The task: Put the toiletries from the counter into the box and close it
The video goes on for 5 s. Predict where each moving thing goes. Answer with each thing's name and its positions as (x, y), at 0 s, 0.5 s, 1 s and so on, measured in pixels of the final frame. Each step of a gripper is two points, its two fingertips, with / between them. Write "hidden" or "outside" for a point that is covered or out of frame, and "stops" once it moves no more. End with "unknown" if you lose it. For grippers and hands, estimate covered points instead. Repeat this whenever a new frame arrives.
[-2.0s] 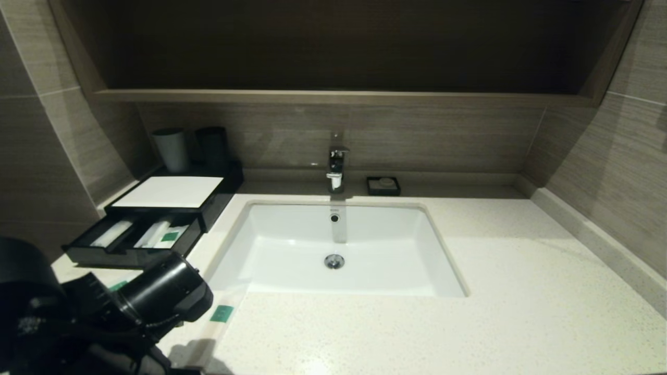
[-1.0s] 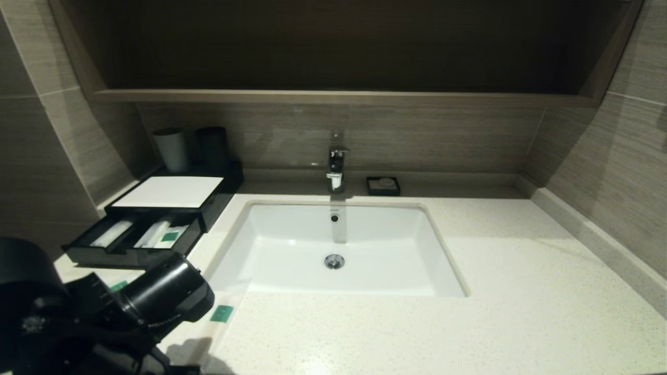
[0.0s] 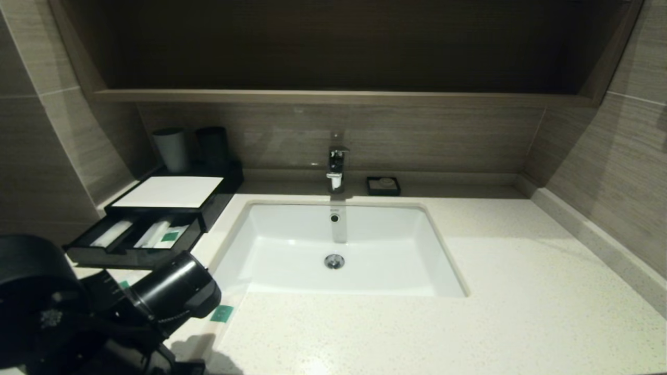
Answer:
white comb packet with green label: (212, 332) (212, 332) (212, 332) (204, 332) (197, 333) (178, 324) (146, 278) (115, 232) (93, 209) (90, 212) (95, 219)
robot's left gripper: outside outside outside outside outside outside (105, 361)/(123, 361) (70, 290)/(87, 290) (59, 260)/(75, 260) (57, 252)/(72, 253) (61, 266)/(75, 267)

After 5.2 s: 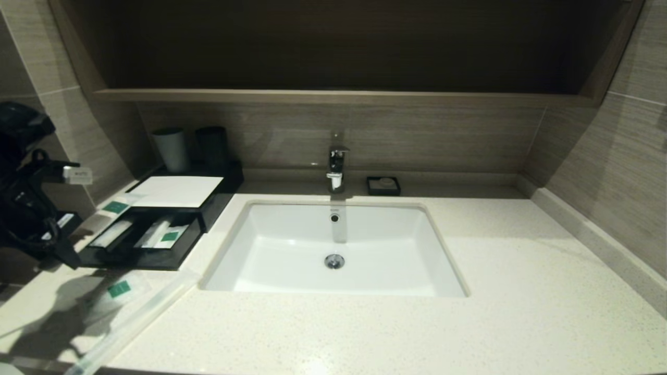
white comb packet with green label: (97, 223) (93, 235) (99, 240) (108, 240) (115, 239) (118, 237) (119, 242) (117, 249) stops
robot's left gripper: (59, 266)/(73, 267) (55, 275)/(69, 276) (63, 277)/(75, 278) (75, 274)/(87, 275) (85, 272)/(97, 273) (91, 268)/(102, 269) (89, 267)/(106, 269) (76, 266)/(117, 269) (63, 255)/(116, 260) (63, 259)/(106, 258) (84, 273)/(86, 273)

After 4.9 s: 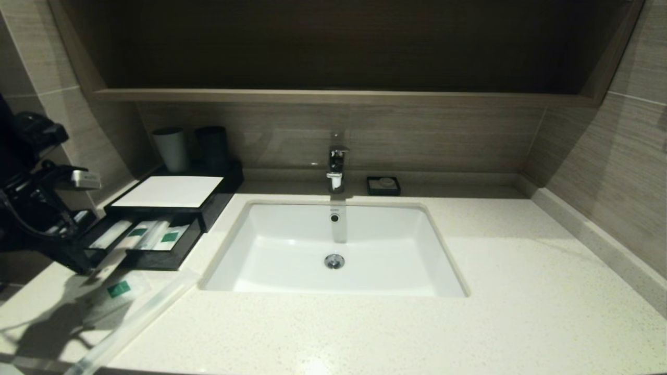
white comb packet with green label: (116, 252) (116, 252) (116, 252) (116, 252) (119, 250) (125, 243) (128, 240) stops
robot's left gripper: (84, 271)/(86, 271) (84, 281)/(86, 281) (77, 291)/(79, 291) (85, 295)/(87, 295) (95, 285)/(96, 284) (101, 272)/(102, 272) (103, 265)/(105, 265) (106, 254)/(107, 254) (109, 252)/(110, 252) (105, 259)/(107, 259) (108, 260)/(110, 260)

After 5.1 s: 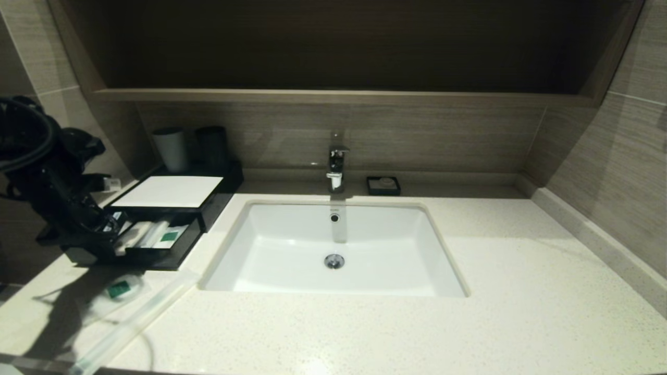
robot's left gripper: (109, 260)/(111, 260) (111, 256)/(112, 255) (111, 254)/(113, 254) (112, 253)/(113, 253) (113, 253)/(114, 253) (117, 252)/(118, 252) (121, 249)/(123, 249) (121, 233)/(122, 232) (97, 218)/(99, 218) (77, 257)/(79, 257) (48, 276)/(75, 287)

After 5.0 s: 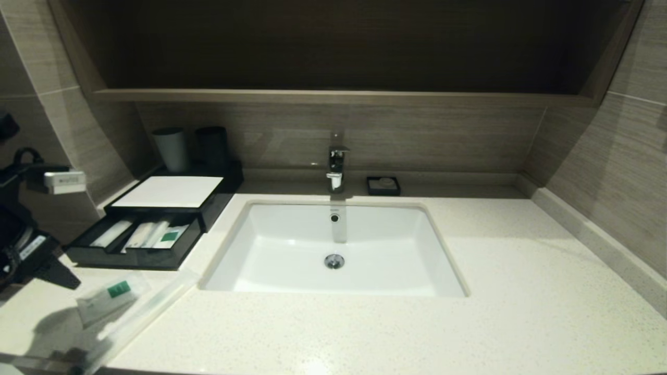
robot's left gripper: (48, 276)/(75, 287) (74, 289)/(106, 314) (98, 282)/(131, 312) (112, 275)/(142, 311) (117, 281)/(142, 323) (119, 285)/(143, 326) (122, 281)/(146, 322) (118, 279)/(143, 320) (117, 281)/(142, 320) stops

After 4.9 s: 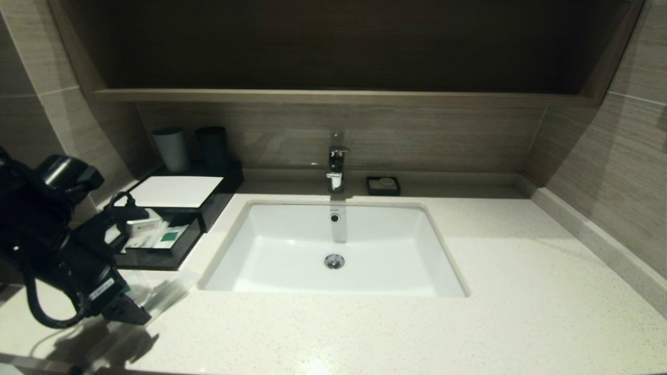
robot's left gripper: (121, 284)/(146, 322) (122, 288)/(146, 326) (119, 287)/(144, 325) (116, 282)/(142, 321) (119, 278)/(144, 319) (113, 287)/(139, 330) (114, 293)/(140, 336) (115, 301)/(140, 344) stops

